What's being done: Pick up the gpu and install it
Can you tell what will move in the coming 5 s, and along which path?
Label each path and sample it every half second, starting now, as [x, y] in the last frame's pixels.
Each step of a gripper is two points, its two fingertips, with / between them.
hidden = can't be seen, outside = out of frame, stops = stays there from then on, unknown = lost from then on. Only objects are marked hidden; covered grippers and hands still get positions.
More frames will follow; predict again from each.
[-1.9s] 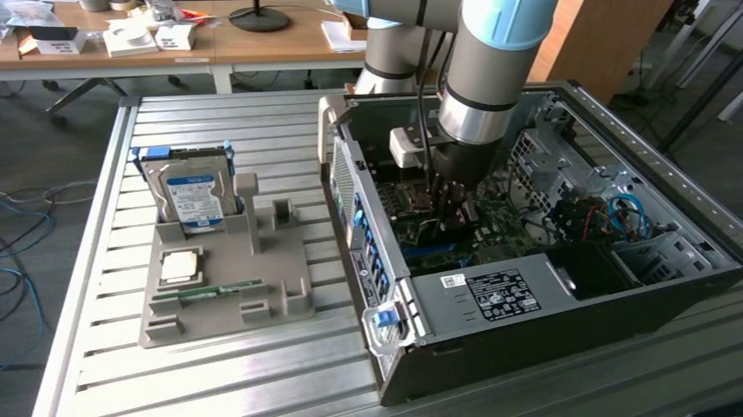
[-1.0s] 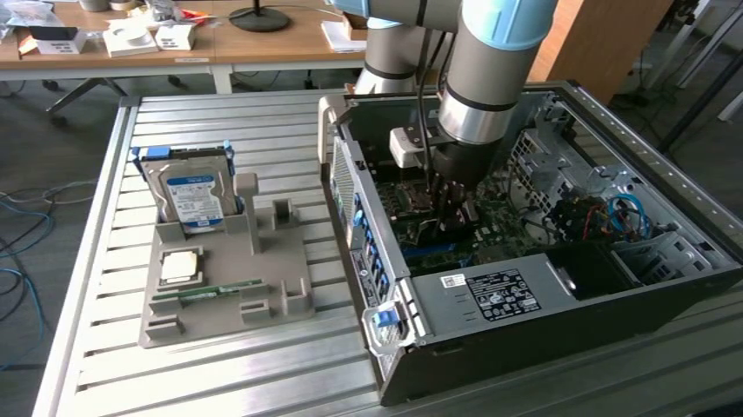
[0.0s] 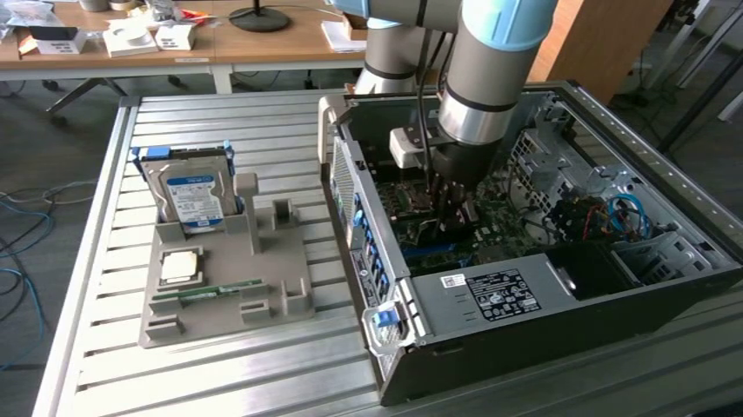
gripper: [438, 225]/[442, 234] [438, 225]/[442, 234] [438, 225]/[442, 234] [437, 223]/[443, 236] [438, 218]/[445, 231] [441, 211]/[447, 224] [443, 203]/[450, 215] [446, 196]/[452, 209] [447, 190]/[454, 203] [449, 184]/[457, 197] [452, 177]/[459, 190]

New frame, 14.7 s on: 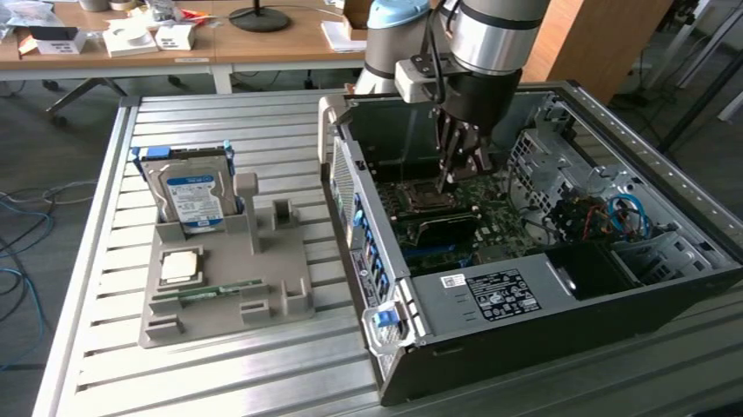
gripper: [447, 188]/[447, 189] [447, 189]/[447, 190] [447, 190]/[447, 191] [446, 193]/[446, 193] [445, 195]/[445, 196] [444, 197]/[444, 198] [439, 198]/[439, 199] [437, 200]/[437, 201] [436, 203]/[436, 203] stops

